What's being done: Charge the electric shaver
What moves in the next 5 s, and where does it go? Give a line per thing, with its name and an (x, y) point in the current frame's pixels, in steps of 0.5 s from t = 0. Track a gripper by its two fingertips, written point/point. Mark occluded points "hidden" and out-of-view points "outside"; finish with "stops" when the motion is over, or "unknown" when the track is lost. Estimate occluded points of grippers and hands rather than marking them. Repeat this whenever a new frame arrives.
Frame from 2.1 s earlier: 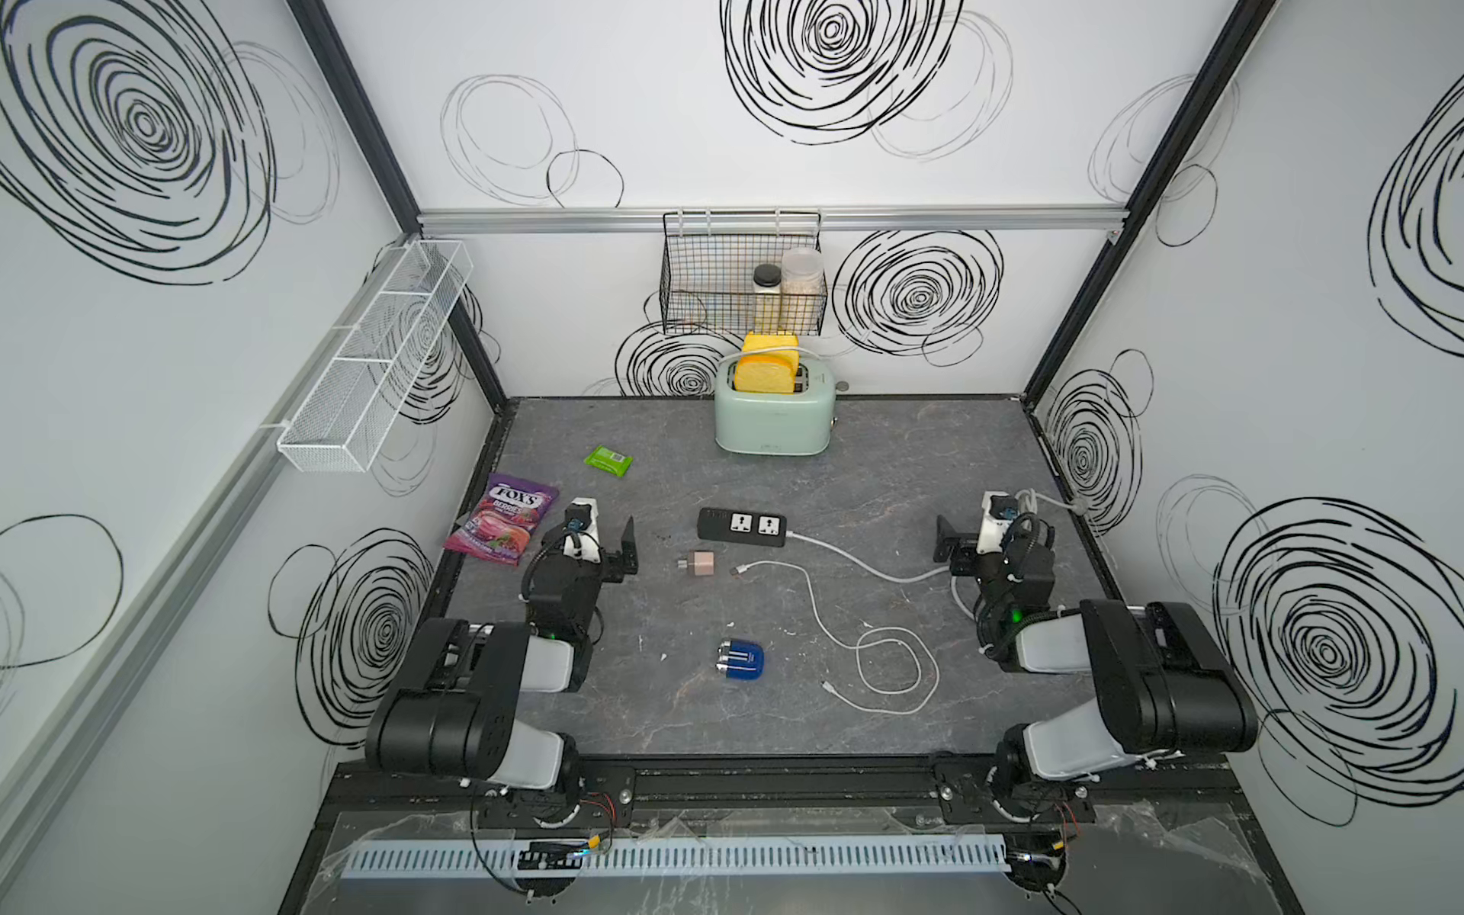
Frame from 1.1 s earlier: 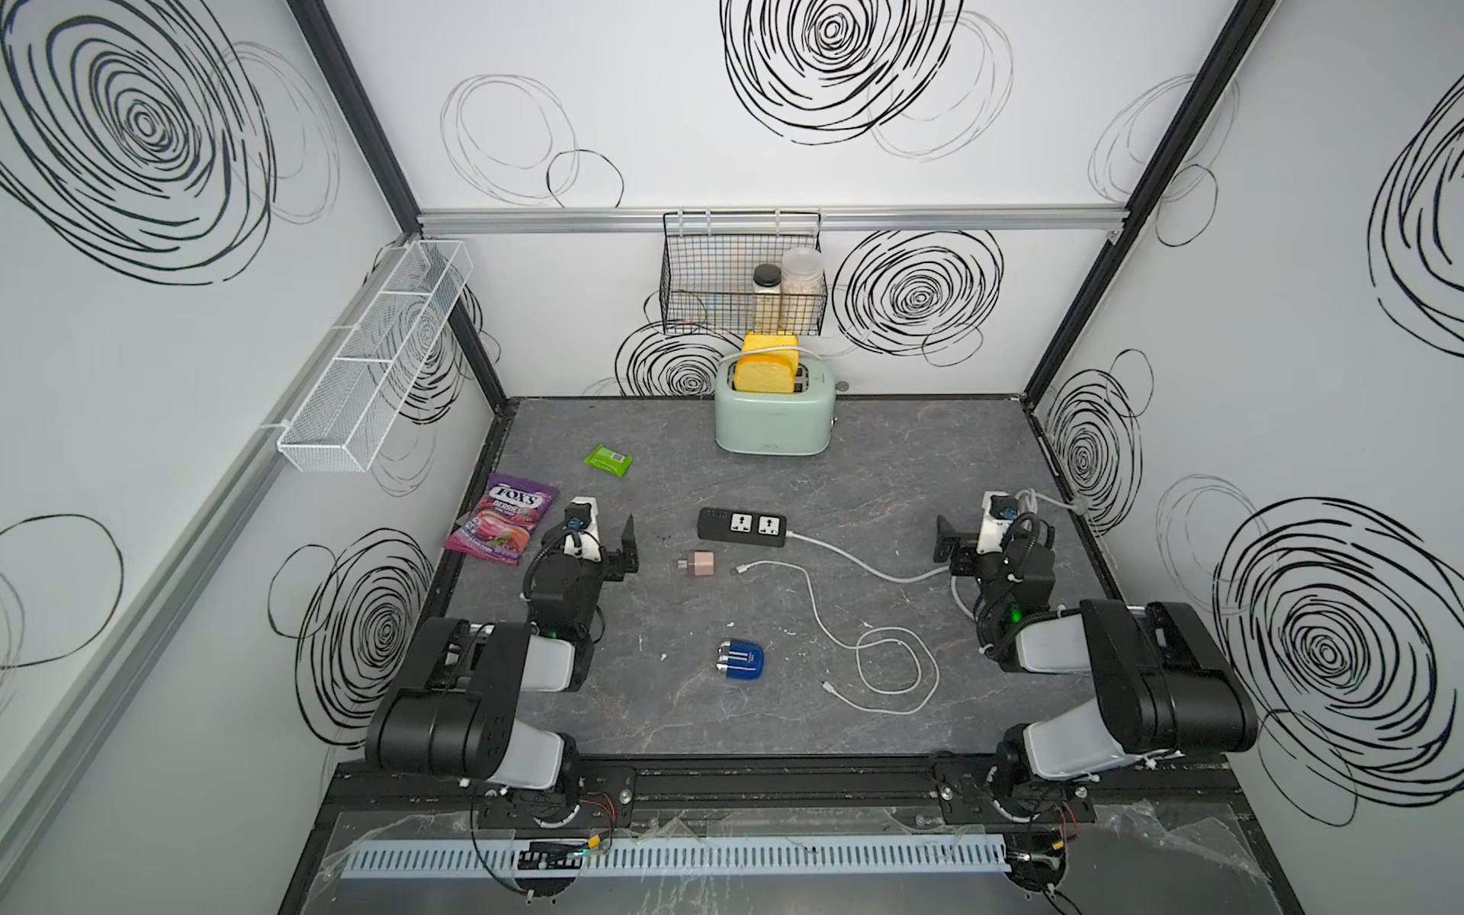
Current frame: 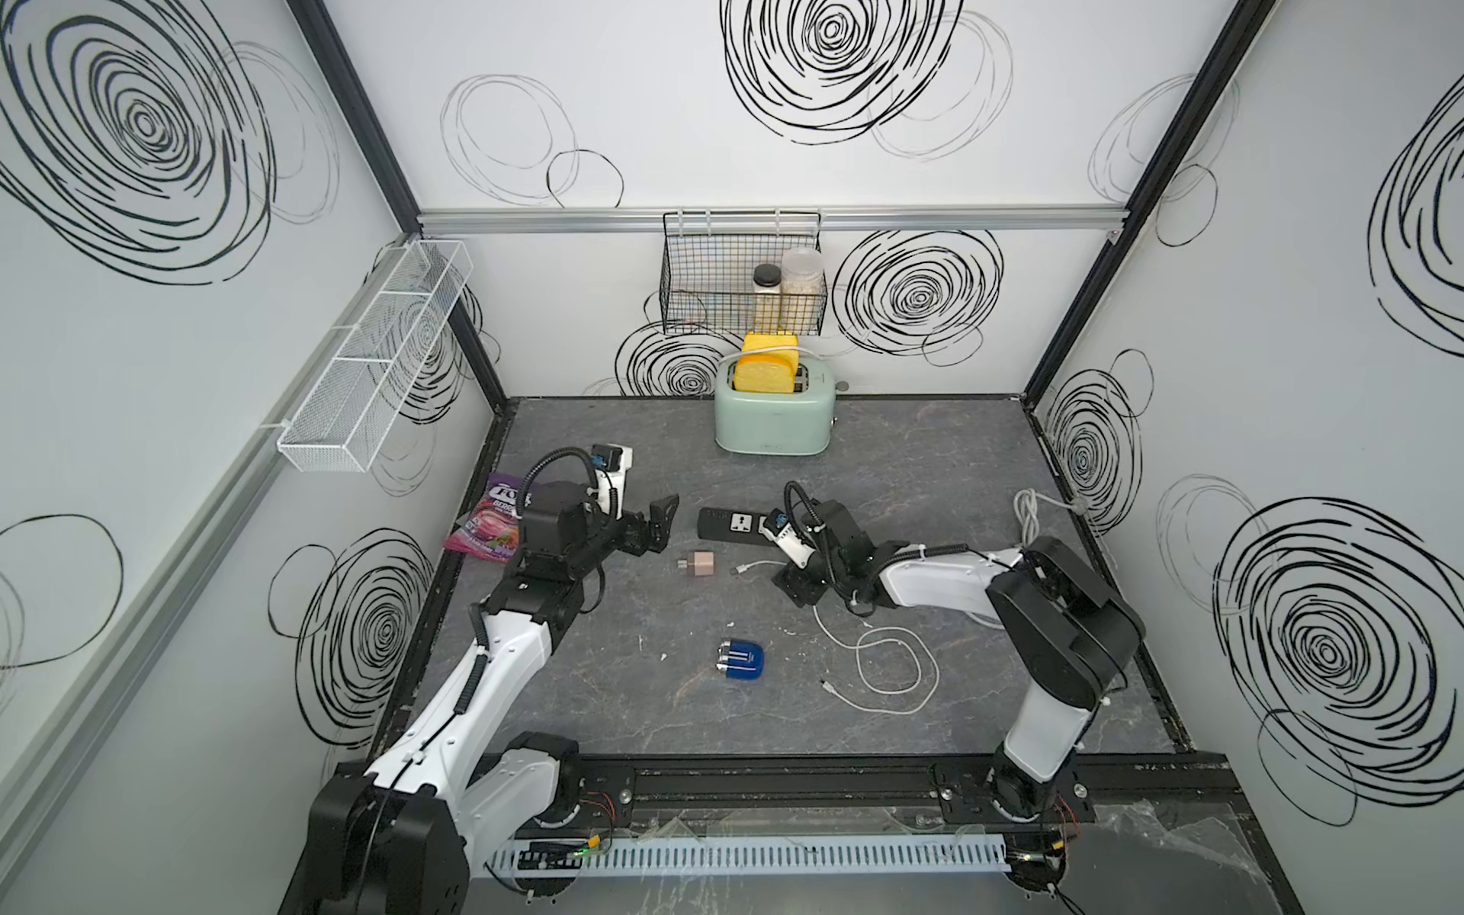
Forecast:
white USB cable: (865, 650) (870, 652) (872, 624) (872, 617) (873, 616) (873, 615) (872, 616) (872, 619) (862, 627) stops
robot's left gripper: (626, 486)/(677, 500) (654, 501)/(701, 515) (720, 514)/(756, 529) (760, 524)/(784, 535) (776, 513)/(792, 521) (786, 518)/(787, 518) (788, 519)/(789, 520) (789, 530)/(790, 531) (782, 521)/(783, 521) (726, 502)/(747, 505) (689, 509)/(722, 507)
robot's right gripper: (776, 580)/(801, 551) (790, 578)/(791, 577) (830, 525)/(831, 524) (836, 519)/(837, 518) (840, 521)/(842, 520) (838, 524)/(839, 522) (811, 532)/(829, 502) (798, 527)/(799, 525) (804, 523)/(805, 521) (796, 551)/(809, 523) (794, 564)/(816, 543)

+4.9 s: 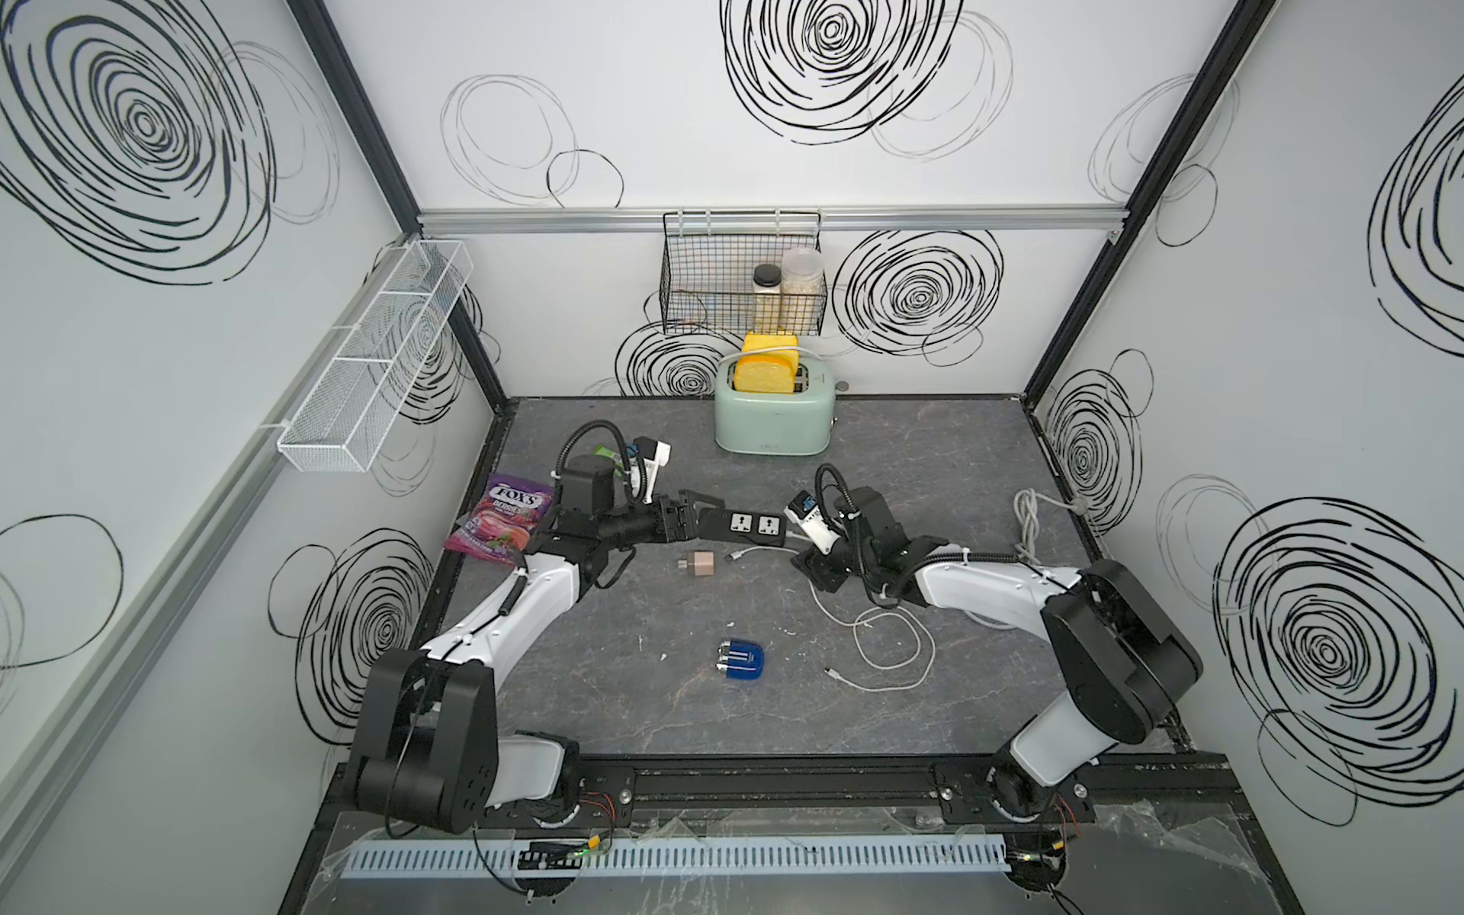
white USB cable: (860, 629) (860, 629) (866, 625) (879, 607) (872, 590) (872, 591) (872, 592) (872, 596) stops
robot's left gripper: (691, 508)/(723, 506) (690, 510)/(722, 508) (701, 522)/(733, 520) (734, 535)/(762, 534) (770, 522)/(788, 522) (792, 530)/(799, 530) (795, 528)/(797, 528) (798, 525)/(799, 525) (792, 537)/(793, 537) stops
robot's right gripper: (793, 562)/(814, 539) (797, 569)/(817, 555) (812, 566)/(813, 565) (854, 519)/(856, 518) (867, 513)/(868, 512) (869, 511)/(870, 510) (871, 517)/(872, 517) (847, 533)/(878, 504) (813, 527)/(831, 487) (806, 535)/(813, 512) (805, 530)/(808, 519)

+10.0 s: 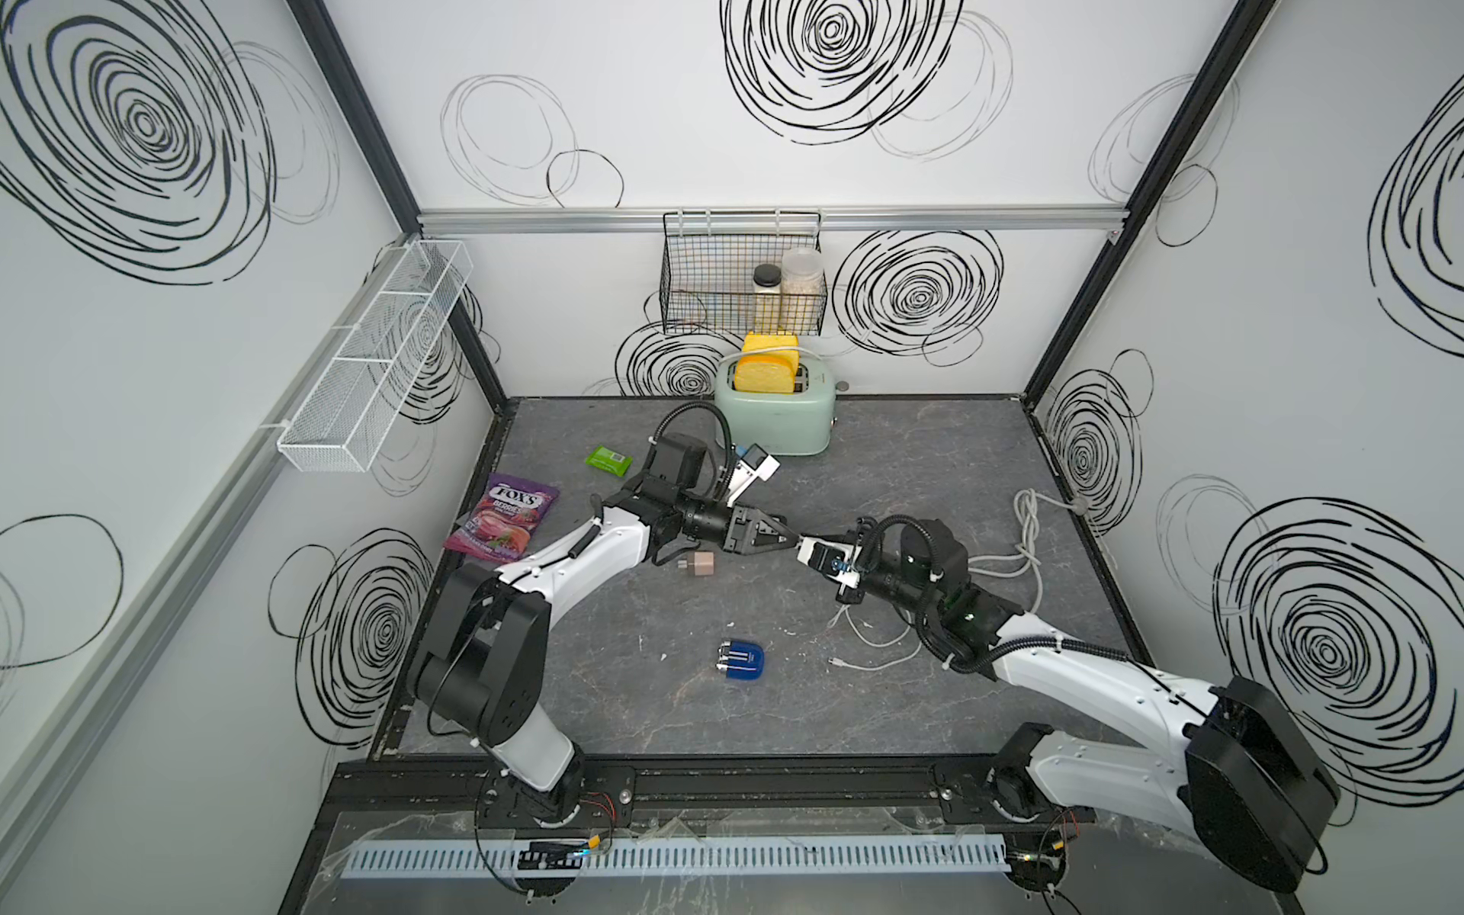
robot's left gripper: (795, 543)/(796, 544) (797, 543)/(798, 544) (798, 544)/(799, 544) (798, 544)/(799, 545) (795, 543)/(800, 546) (675, 457)/(709, 469) (686, 486)/(712, 535) (689, 528)/(704, 577) (696, 538)/(707, 579) (698, 550)/(704, 574) (699, 551)/(703, 564)
robot's right gripper: (799, 546)/(803, 535) (800, 545)/(802, 538) (802, 548)/(804, 542) (800, 552)/(803, 543) (802, 550)/(803, 547) (820, 522)/(822, 520) (835, 528)/(836, 526) (842, 527)/(843, 526) stops

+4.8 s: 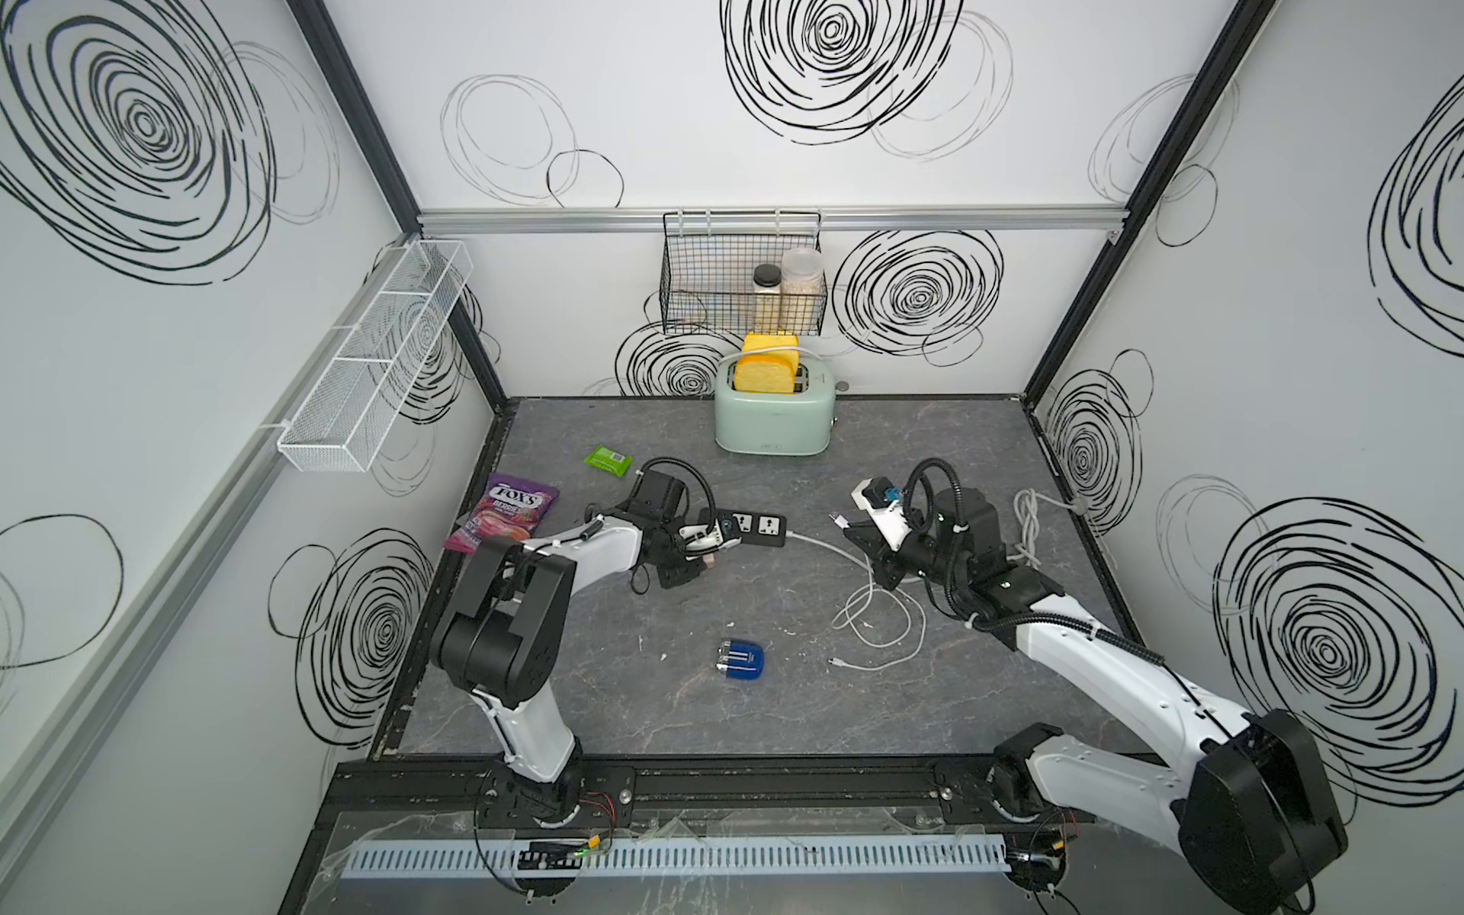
pink charger plug: (700, 560) (718, 533) (721, 555) (724, 574) (728, 581) (728, 579) (729, 578) (733, 575) (752, 568) (769, 566) (771, 571)
robot's left gripper: (699, 555)/(702, 569) (716, 532)/(725, 544) (720, 578)/(731, 587) (716, 575)/(729, 582) (714, 583)/(737, 593) (707, 592)/(731, 603) (720, 592)/(734, 599) (729, 574)/(740, 581) (750, 526)/(755, 540) (762, 565)/(763, 583) (765, 569)/(765, 586)
robot's right gripper: (846, 531)/(848, 529) (849, 531)/(851, 529) (856, 532)/(858, 530) (851, 534)/(852, 532) (849, 535)/(851, 533) (849, 535)/(851, 533) (851, 539)/(852, 537) (845, 549)/(847, 547) (813, 551)/(814, 549) (817, 570)/(818, 567) (816, 579)/(817, 576)

